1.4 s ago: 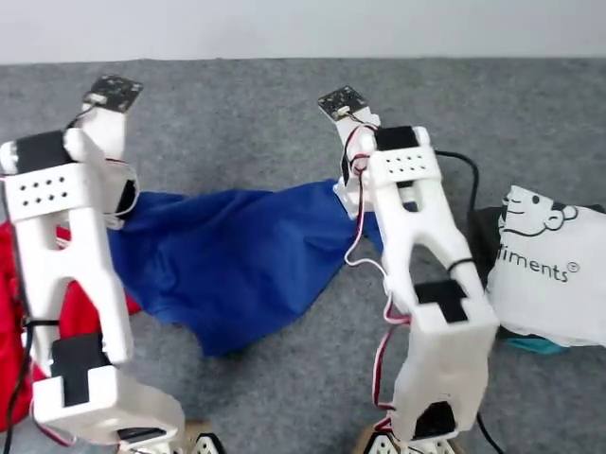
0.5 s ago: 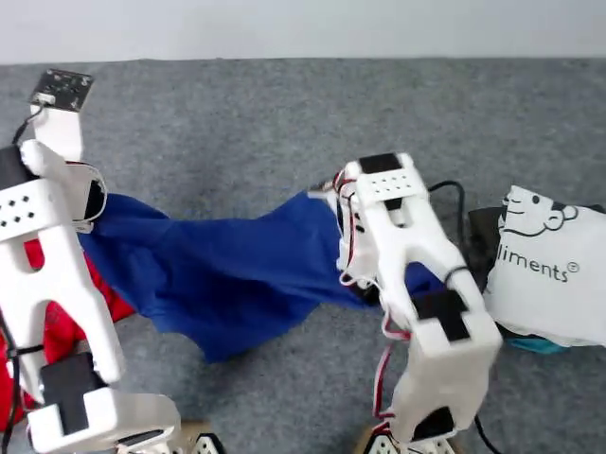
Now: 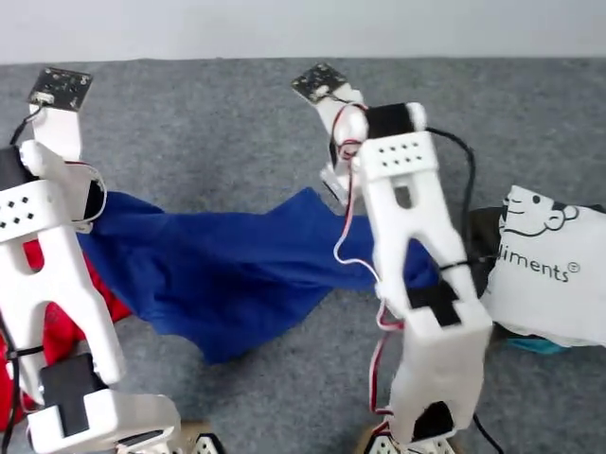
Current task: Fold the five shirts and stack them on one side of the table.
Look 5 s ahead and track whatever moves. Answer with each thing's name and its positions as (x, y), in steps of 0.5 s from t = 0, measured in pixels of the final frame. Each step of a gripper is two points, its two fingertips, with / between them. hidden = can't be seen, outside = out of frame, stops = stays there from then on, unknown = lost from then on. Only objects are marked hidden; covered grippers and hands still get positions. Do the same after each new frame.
blue printed T-shirt: (246, 265) (246, 265) (246, 265) (249, 252) (264, 190) (279, 128) (288, 178) (295, 219) (294, 219) (288, 208) (287, 241)
left gripper: (90, 225)/(83, 226) (92, 227)/(86, 228) (95, 230)/(88, 231) (97, 212)/(90, 213) (99, 115)/(91, 115) (100, 17)/(93, 17) (149, 26)/(141, 24) (191, 40)/(184, 37) (205, 69)/(198, 65) (196, 85)/(190, 80) (183, 160)/(176, 156)
right gripper: (345, 211)/(370, 197) (329, 207)/(349, 196) (314, 204)/(327, 196) (320, 187)/(327, 182) (408, 118)/(417, 114) (496, 49)/(506, 45) (480, 79)/(488, 75) (460, 103)/(467, 99) (428, 103)/(435, 100) (418, 106)/(425, 102) (420, 182)/(427, 179)

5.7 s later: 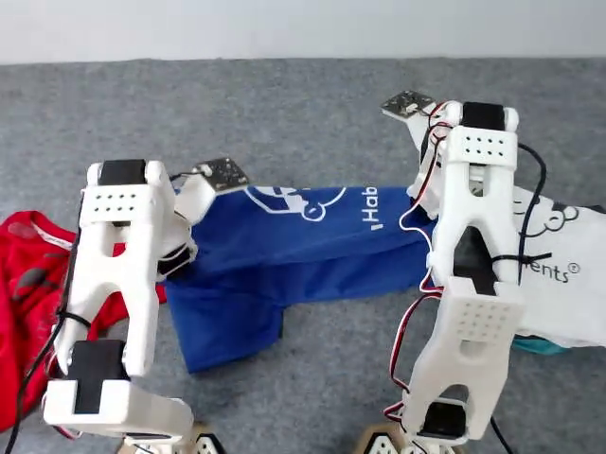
left gripper: (176, 274)/(169, 270) (171, 296)/(165, 292) (177, 309)/(159, 303) (200, 284)/(177, 273) (256, 335)/(238, 321) (219, 308)/(208, 303) (231, 319)/(222, 313) (246, 323)/(238, 317) (255, 328)/(241, 320) (223, 302)/(206, 292) (190, 279)/(174, 271)
right gripper: (437, 236)/(443, 233) (439, 238)/(447, 234) (438, 237)/(456, 228) (394, 235)/(419, 225) (406, 236)/(423, 227) (411, 235)/(426, 227) (411, 235)/(426, 227) (411, 235)/(426, 227) (411, 235)/(426, 227) (392, 224)/(411, 216) (397, 245)/(416, 238)

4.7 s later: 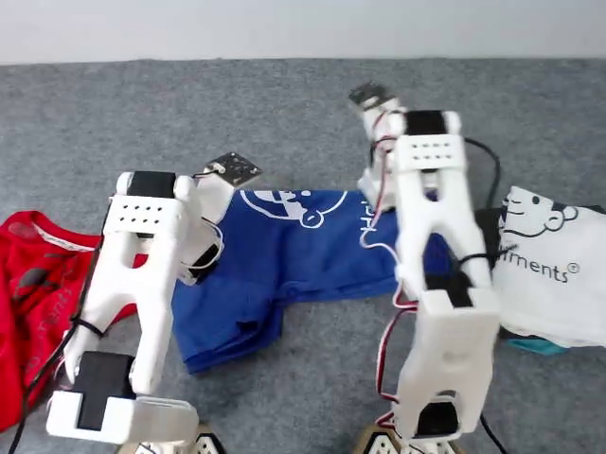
blue printed T-shirt: (288, 260) (288, 260) (289, 257) (291, 254) (291, 254) (291, 254) (291, 254) (291, 254) (291, 254) (291, 254) (297, 247)
left gripper: (201, 283)/(184, 273) (184, 276)/(168, 269) (168, 267)/(151, 262) (152, 257)/(135, 254) (152, 257)/(135, 254) (63, 273)/(45, 276) (27, 293)/(10, 298) (16, 306)/(2, 312) (12, 311)/(1, 316) (8, 315)/(0, 321) (8, 316)/(0, 322)
right gripper: (380, 217)/(401, 208) (409, 264)/(426, 257) (414, 237)/(427, 232) (419, 210)/(428, 206) (416, 212)/(432, 205) (347, 245)/(363, 235) (235, 316)/(244, 299) (204, 359)/(210, 341) (209, 359)/(214, 346) (215, 360)/(218, 352) (223, 317)/(226, 309)

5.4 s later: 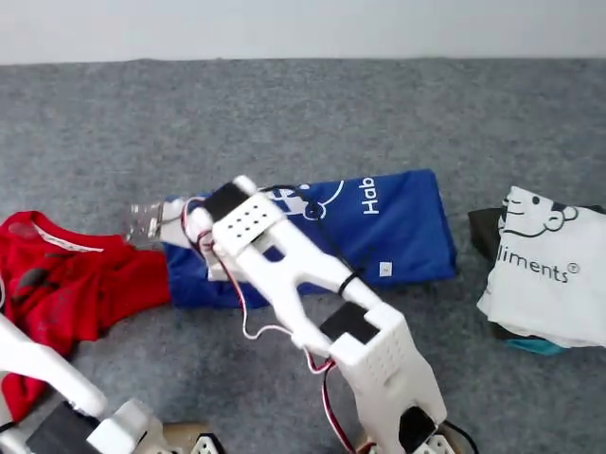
blue printed T-shirt: (303, 240) (308, 235) (308, 235) (308, 235) (308, 235) (308, 235) (308, 235) (308, 234) (297, 229) (276, 232) (251, 236)
left gripper: (8, 316)/(0, 322) (8, 316)/(0, 322) (8, 316)/(0, 322) (8, 315)/(0, 321) (9, 314)/(1, 320) (16, 306)/(3, 312) (55, 286)/(38, 290) (60, 283)/(43, 288) stops
right gripper: (230, 273)/(233, 266) (232, 239)/(235, 232) (219, 241)/(228, 224) (245, 226)/(257, 211) (271, 211)/(286, 197) (338, 192)/(357, 182) (417, 214)/(439, 211) (426, 226)/(434, 224) (378, 187)/(386, 184) (302, 198)/(308, 193) (218, 221)/(222, 215)

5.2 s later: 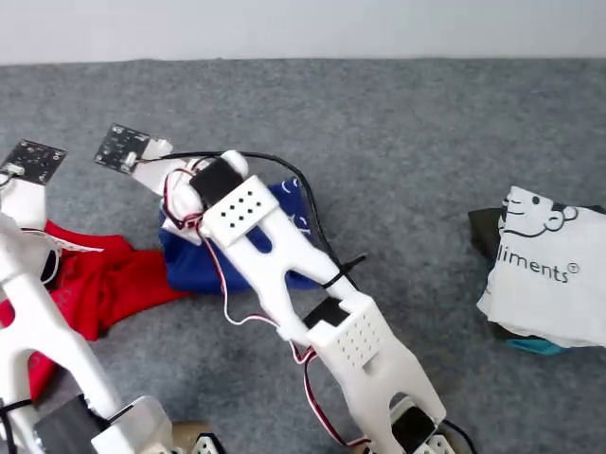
blue printed T-shirt: (241, 238) (241, 238) (241, 239) (240, 240) (238, 241) (237, 242) (237, 245) (237, 251) stops
left gripper: (60, 283)/(43, 288) (60, 282)/(43, 287) (62, 283)/(45, 288) (67, 287)/(50, 291) (67, 287)/(50, 291) (63, 288)/(46, 293) (42, 295)/(26, 300) (16, 303)/(3, 308) stops
right gripper: (185, 231)/(188, 224) (225, 225)/(238, 209) (267, 225)/(280, 214) (243, 247)/(249, 241) (209, 263)/(213, 256) (208, 262)/(213, 254) (214, 275)/(219, 267) (195, 275)/(200, 266) (188, 293)/(192, 285) (189, 304)/(194, 296) (242, 224)/(249, 216)

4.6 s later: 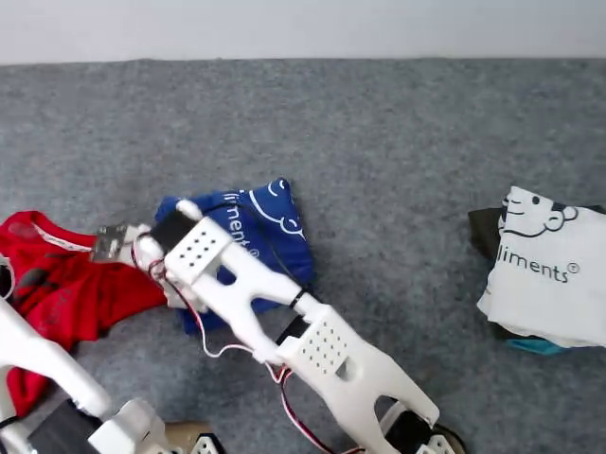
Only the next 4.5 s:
blue printed T-shirt: (237, 255) (237, 255) (241, 249) (241, 249) (228, 234) (228, 235) stops
right gripper: (189, 306)/(194, 298) (256, 203)/(262, 196) (277, 197)/(284, 190) (187, 224)/(191, 217) (181, 213)/(186, 205) (196, 216)/(203, 206) (231, 207)/(243, 193) (242, 227)/(253, 216) (254, 247)/(263, 239) (269, 262)/(276, 256)

